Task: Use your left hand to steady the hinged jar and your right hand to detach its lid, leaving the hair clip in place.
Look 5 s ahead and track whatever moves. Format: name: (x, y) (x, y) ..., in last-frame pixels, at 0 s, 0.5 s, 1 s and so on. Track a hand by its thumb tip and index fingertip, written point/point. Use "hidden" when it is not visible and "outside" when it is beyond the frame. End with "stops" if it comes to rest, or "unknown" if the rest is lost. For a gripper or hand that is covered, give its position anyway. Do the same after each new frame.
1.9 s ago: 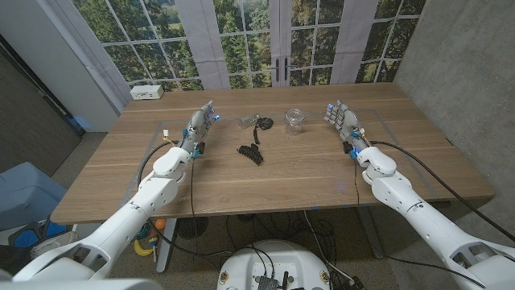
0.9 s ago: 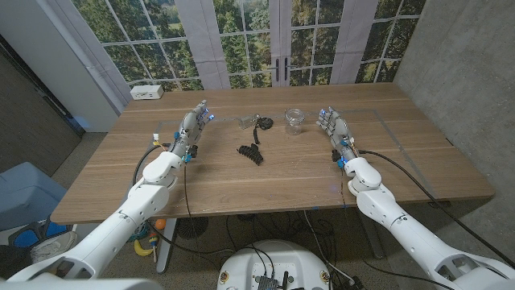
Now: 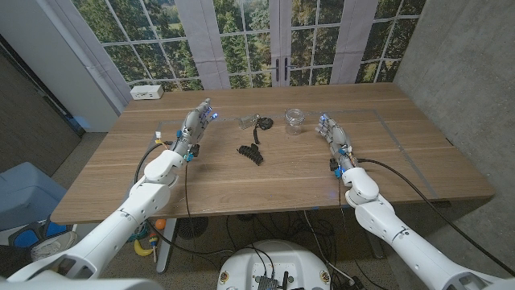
right robot hand: (325, 122)/(324, 114) (318, 134)/(319, 118) (311, 122)/(322, 120) (301, 127)/(319, 119) (296, 129)/(315, 116) (294, 130)/(313, 115) (293, 129)/(313, 114) (292, 126)/(311, 111) (290, 125)/(307, 109) (286, 124)/(301, 109) (285, 122)/(297, 110)

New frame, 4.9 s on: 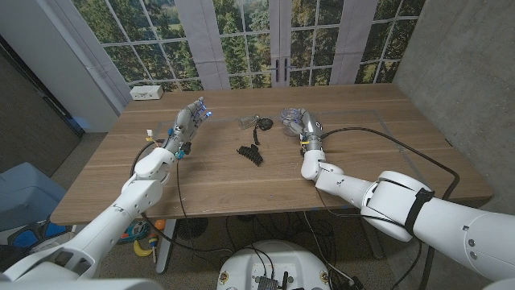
clear hinged jar: (291, 122) (297, 118) (299, 119) (298, 118) (298, 109) (296, 106) (294, 105) (288, 103) (281, 100) (277, 97) (273, 95)
left robot hand: (199, 105)/(202, 97) (202, 102)/(204, 94) (208, 99)/(208, 90) (217, 98)/(214, 86) (224, 97)/(219, 82) (230, 97)/(224, 78) (235, 99)/(229, 78) (241, 99)/(235, 76) (244, 97)/(240, 76) (248, 97)/(243, 77) (251, 97)/(247, 77)
right robot hand: (284, 122)/(295, 110) (291, 119)/(301, 107) (294, 118)/(304, 108) (293, 115)/(301, 106) (292, 104)/(299, 97) (288, 97)/(297, 94) (286, 95)/(295, 94) (280, 93)/(289, 92) (273, 90)/(283, 90) (268, 87)/(279, 87) (265, 84)/(276, 84)

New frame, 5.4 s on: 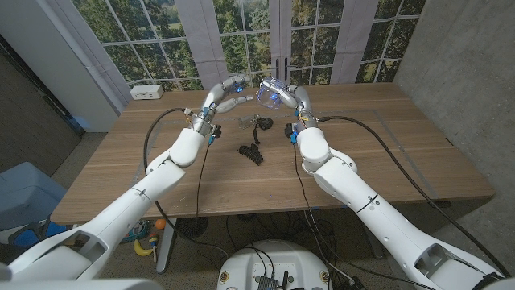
clear hinged jar: (270, 93) (268, 92) (268, 90) (266, 89) (262, 89) (260, 94) (263, 103) (272, 111) (280, 114) stops
left robot hand: (253, 97)/(249, 78) (254, 96)/(253, 78) (253, 94)/(254, 77) (250, 93)/(255, 77) (248, 90)/(255, 78) (246, 94)/(255, 80) (248, 100)/(258, 87) (251, 104)/(264, 96) (251, 107)/(265, 103) (254, 109)/(264, 96) (257, 107)/(257, 80)
right robot hand: (263, 82)/(274, 83) (260, 80)/(272, 82) (259, 78)/(271, 80) (257, 77)/(268, 78) (254, 79)/(266, 78) (253, 86)/(263, 81) (255, 93)/(264, 89) (261, 98)/(267, 99) (265, 100)/(267, 106) (266, 101)/(263, 107) (268, 100)/(262, 103)

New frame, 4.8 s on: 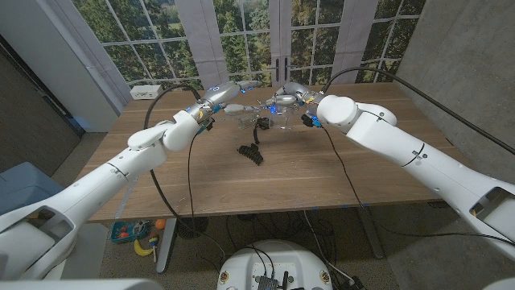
clear hinged jar: (282, 114) (285, 110) (286, 106) (287, 102) (291, 100) (292, 102) (293, 106) (292, 109) (291, 113) (292, 117) (296, 122)
left robot hand: (257, 109)/(262, 83) (256, 103)/(251, 76) (251, 97)/(245, 74) (248, 92)/(242, 76) (244, 87)/(243, 76) (235, 82)/(239, 73) (224, 79)/(230, 71) (215, 79)/(220, 70) (207, 79)/(212, 71) (203, 80)/(209, 71) (203, 81)/(208, 72)
right robot hand: (266, 101)/(260, 106) (269, 98)/(264, 98) (272, 92)/(267, 91) (275, 88)/(271, 86) (280, 88)/(276, 83) (282, 91)/(278, 85) (282, 96)/(278, 91) (281, 101)/(277, 96) (281, 106)/(277, 102) (282, 112)/(278, 108) (285, 119)/(281, 115)

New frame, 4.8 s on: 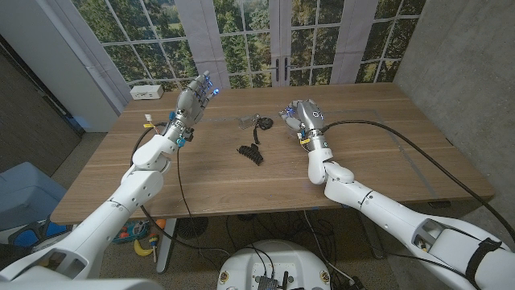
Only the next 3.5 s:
clear hinged jar: (294, 120) (299, 126) (303, 127) stops
right robot hand: (284, 117)/(280, 113) (286, 122)/(283, 118) (292, 125)/(288, 117) (290, 125)/(299, 109) (285, 120)/(306, 103) (286, 109)/(302, 102) (292, 96)/(300, 99) (302, 85)/(303, 91)

